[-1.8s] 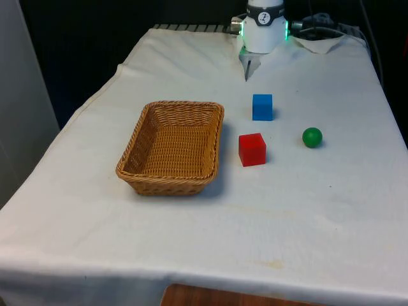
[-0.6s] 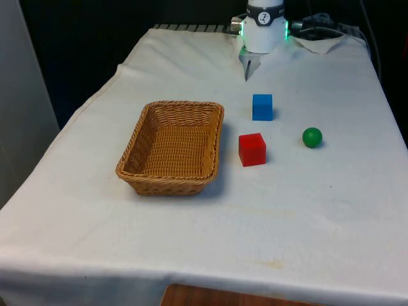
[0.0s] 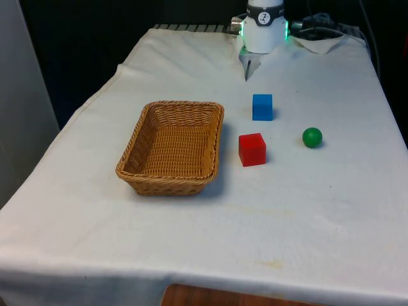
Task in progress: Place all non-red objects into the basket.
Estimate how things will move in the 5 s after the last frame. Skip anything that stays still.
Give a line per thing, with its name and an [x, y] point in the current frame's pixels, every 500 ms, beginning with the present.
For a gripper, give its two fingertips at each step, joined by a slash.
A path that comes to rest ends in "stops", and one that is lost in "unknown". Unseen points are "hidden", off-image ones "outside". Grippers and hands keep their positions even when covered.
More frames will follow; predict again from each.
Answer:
black two-finger gripper: outside outside outside [251, 26]/[294, 25] [254, 43]/[296, 43] [255, 59]/[297, 58] [252, 72]/[292, 71] [246, 83]/[286, 82] [244, 91]/[283, 90] [245, 100]/[283, 99] [246, 107]/[283, 107]

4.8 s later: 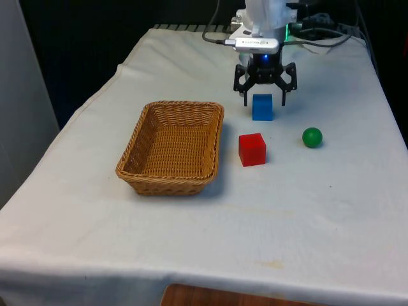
blue cube: [262, 107] [262, 107] [264, 100] [266, 93] [267, 80] [267, 71] [264, 73] [251, 84] [229, 89] [207, 95] [191, 100]
black two-finger gripper: [245, 105]/[283, 105] [247, 110]/[282, 110] [250, 104]/[280, 104] [253, 99]/[278, 98] [254, 87]/[279, 86] [254, 78]/[280, 77] [251, 80]/[277, 79] [238, 91]/[265, 90] [216, 95]/[243, 95] [194, 100]/[220, 102] [179, 106]/[204, 108]

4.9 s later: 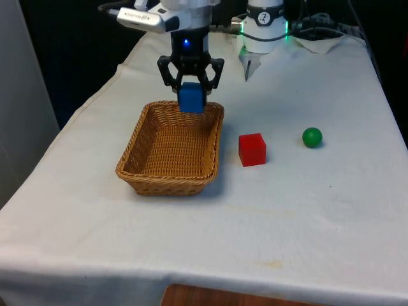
blue cube: [191, 98] [188, 107] [187, 118] [187, 121] [187, 124] stops
black two-finger gripper: [179, 104]/[205, 106] [177, 113]/[201, 115] [175, 123]/[200, 126] [171, 115]/[202, 118] [167, 108]/[204, 111] [167, 100]/[209, 103] [184, 96]/[227, 97] [201, 91]/[244, 91] [218, 87]/[263, 86] [237, 86]/[283, 84] [255, 85]/[302, 82]

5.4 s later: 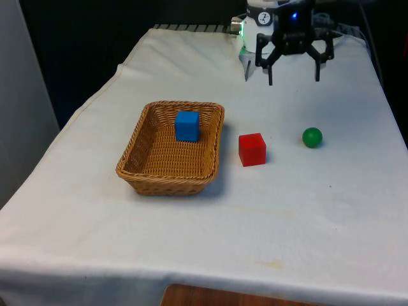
black two-finger gripper: [270, 85]/[317, 80] [285, 87]/[332, 82] [300, 88]/[348, 83] [312, 92]/[360, 86] [312, 104]/[359, 98] [310, 119]/[356, 114] [300, 128]/[346, 124] [292, 131]/[337, 128] [292, 135]/[336, 131] [292, 139]/[336, 135] [296, 143]/[331, 141]

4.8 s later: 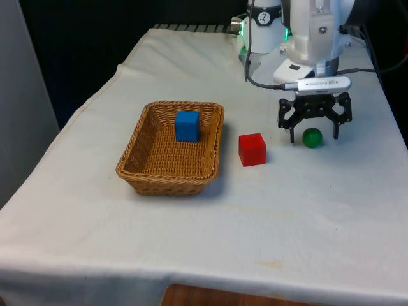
green ball: [312, 138] [313, 138] [316, 124] [318, 105] [319, 94] [316, 88] [297, 93] [275, 101] [256, 103] [241, 106] [222, 114]
black two-finger gripper: [292, 142]/[335, 138] [300, 145]/[328, 142] [304, 132]/[328, 130] [306, 114]/[331, 111] [307, 102]/[333, 100] [303, 97]/[330, 94] [284, 101]/[310, 99] [263, 109]/[289, 108] [243, 111]/[269, 110] [228, 114]/[254, 113] [210, 121]/[235, 122]

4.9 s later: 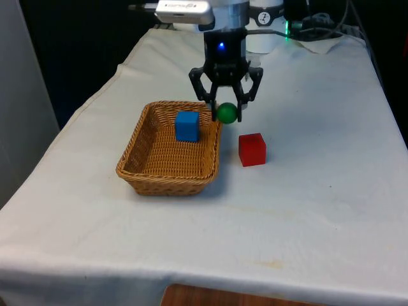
green ball: [227, 113] [206, 118] [191, 127] [184, 137] [184, 144] [184, 151] [196, 152] stops
black two-finger gripper: [214, 120]/[240, 121] [194, 124]/[218, 126] [179, 133]/[203, 135] [170, 141]/[196, 145] [164, 142]/[198, 148] [158, 144]/[199, 151] [157, 132]/[202, 139] [163, 120]/[208, 125] [172, 111]/[218, 114] [179, 104]/[226, 105] [186, 99]/[233, 99]

